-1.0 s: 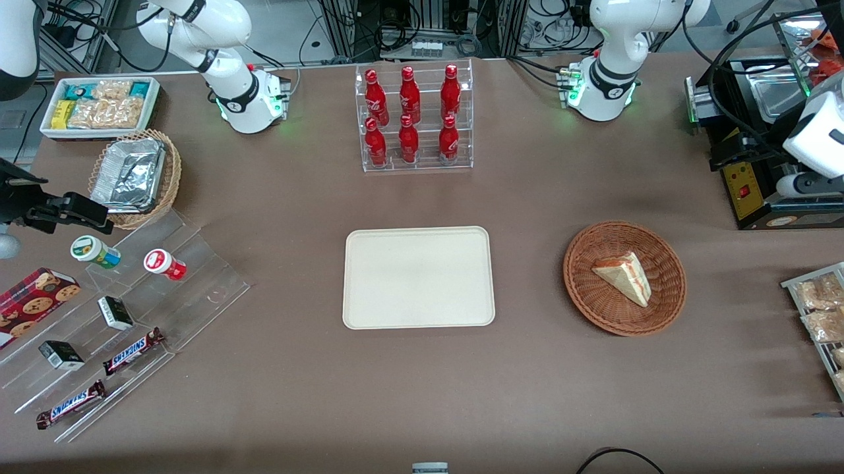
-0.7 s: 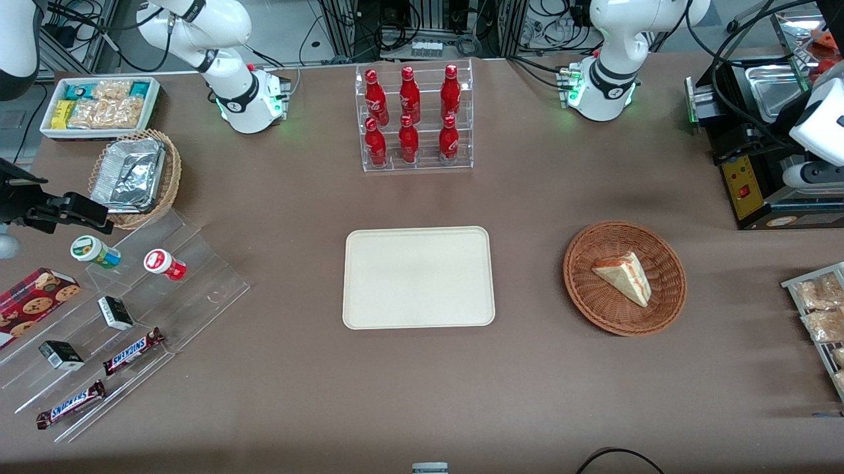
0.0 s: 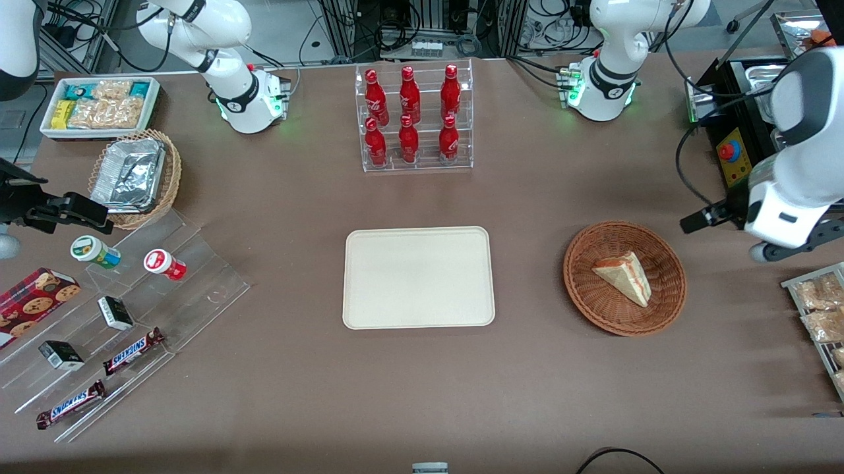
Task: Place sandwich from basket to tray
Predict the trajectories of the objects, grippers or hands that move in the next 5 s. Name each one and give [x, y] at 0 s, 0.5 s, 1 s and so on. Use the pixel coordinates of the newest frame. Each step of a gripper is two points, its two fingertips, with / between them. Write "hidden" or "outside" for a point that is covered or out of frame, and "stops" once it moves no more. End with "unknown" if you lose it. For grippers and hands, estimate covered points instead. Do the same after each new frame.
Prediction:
triangular sandwich: [625, 276] [625, 276] [625, 276] [625, 276] [626, 276] [627, 275] [620, 271] [567, 255] [506, 247] [449, 256] [420, 266]
gripper: [685, 227]/[728, 211] [639, 256]/[671, 233] [629, 263]/[654, 237] [624, 273]/[646, 247] [620, 281]/[639, 256] [623, 275]/[629, 268] [630, 263]/[633, 259] [583, 237]/[587, 233] [500, 222]/[505, 220] [435, 237]/[440, 237] [415, 249]/[421, 249]

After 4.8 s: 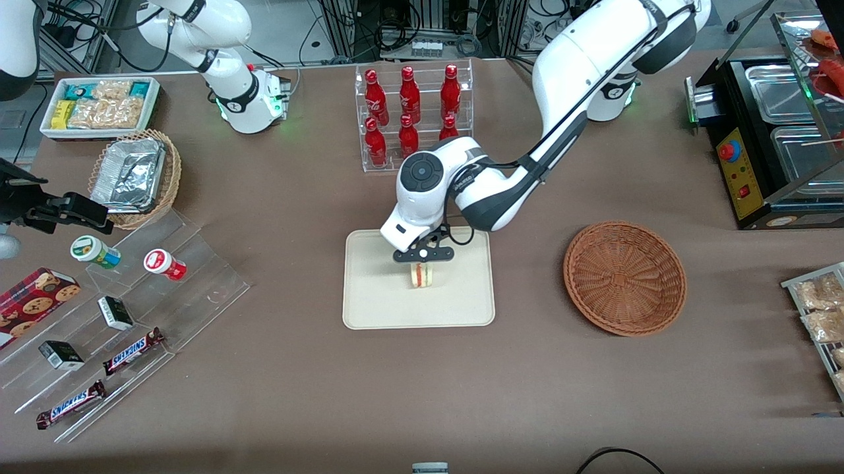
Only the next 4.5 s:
gripper: [418, 245]/[423, 245] [416, 258]/[421, 257] [408, 261]/[421, 260] [409, 256]/[446, 250] [459, 241]/[500, 224] [520, 231]/[563, 210] [606, 229]/[655, 212] [657, 227]/[709, 215] [697, 213]/[750, 206] [712, 192]/[768, 185]

